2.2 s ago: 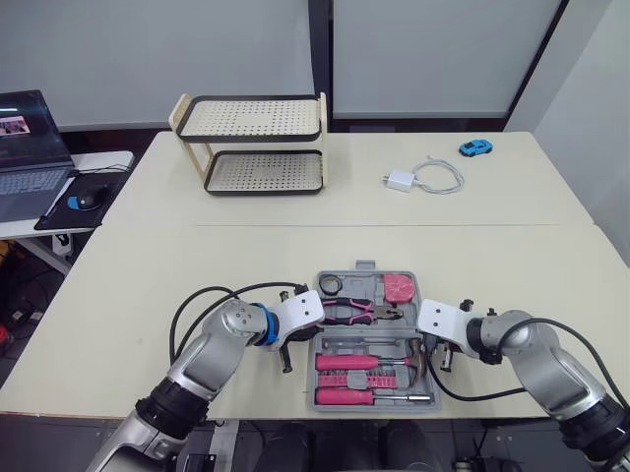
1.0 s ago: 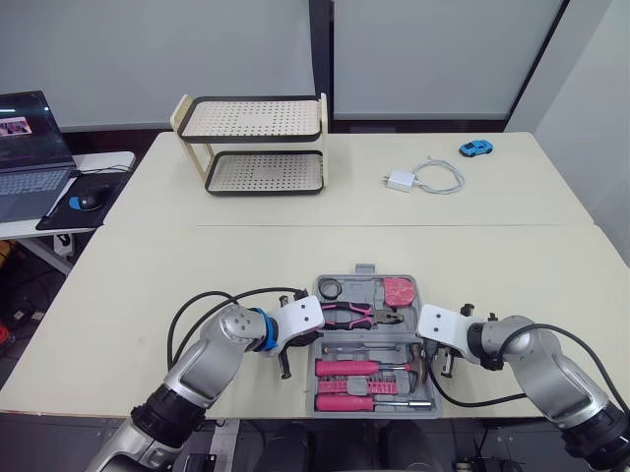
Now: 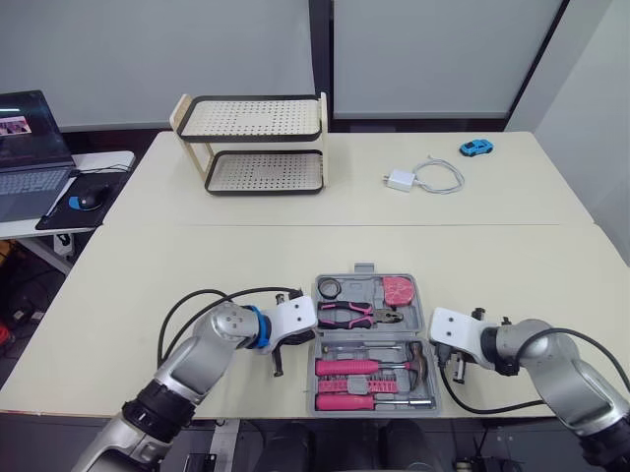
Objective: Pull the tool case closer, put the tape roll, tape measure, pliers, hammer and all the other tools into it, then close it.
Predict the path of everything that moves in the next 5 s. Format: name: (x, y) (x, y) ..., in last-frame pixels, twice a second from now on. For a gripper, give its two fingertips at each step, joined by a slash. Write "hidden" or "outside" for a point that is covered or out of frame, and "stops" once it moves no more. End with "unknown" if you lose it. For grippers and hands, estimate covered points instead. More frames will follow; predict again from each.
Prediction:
gray tool case: (372, 345) (376, 346) (379, 346) (379, 346) (379, 346) (379, 346) (376, 346) (370, 343) (367, 341) (364, 347) (367, 360)
left gripper: (313, 327)/(316, 334) (270, 310)/(280, 334) (246, 303)/(262, 339) (302, 339)/(312, 361) (358, 375)/(361, 384) (371, 383)/(374, 389) (369, 383)/(371, 389) (366, 384)/(368, 390) (365, 384)/(367, 390) (350, 385)/(352, 391) (283, 387)/(285, 392)
right gripper: (431, 338)/(430, 345) (472, 317)/(461, 343) (498, 300)/(481, 338) (468, 300)/(459, 323) (437, 300)/(437, 307) (418, 296)/(422, 301) (405, 288)/(412, 295) (397, 282)/(407, 292) (399, 275)/(406, 284) (403, 266)/(408, 274) (411, 295)/(411, 305)

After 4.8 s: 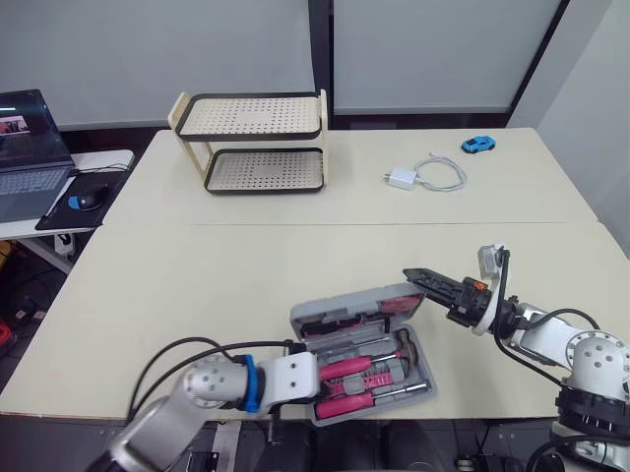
gray tool case: (363, 352) (373, 373) (373, 373) (373, 372) (373, 369) (374, 365) (375, 371) (378, 374) stops
left gripper: (328, 386)/(330, 392) (216, 387)/(219, 392) (263, 365)/(266, 370) (301, 376)/(304, 381) (312, 361)/(315, 366) (313, 350)/(316, 355) (312, 353)/(315, 358) (314, 359)/(317, 364) (316, 361)/(319, 366) (296, 342)/(304, 352) (263, 310)/(278, 330)
right gripper: (403, 270)/(408, 278) (424, 332)/(417, 344) (476, 338)/(471, 371) (453, 354)/(452, 360) (436, 362)/(435, 368) (438, 370)/(437, 376) (439, 379)/(438, 384) (443, 379)/(442, 384) (444, 379)/(443, 384) (459, 359)/(453, 372) (483, 327)/(470, 351)

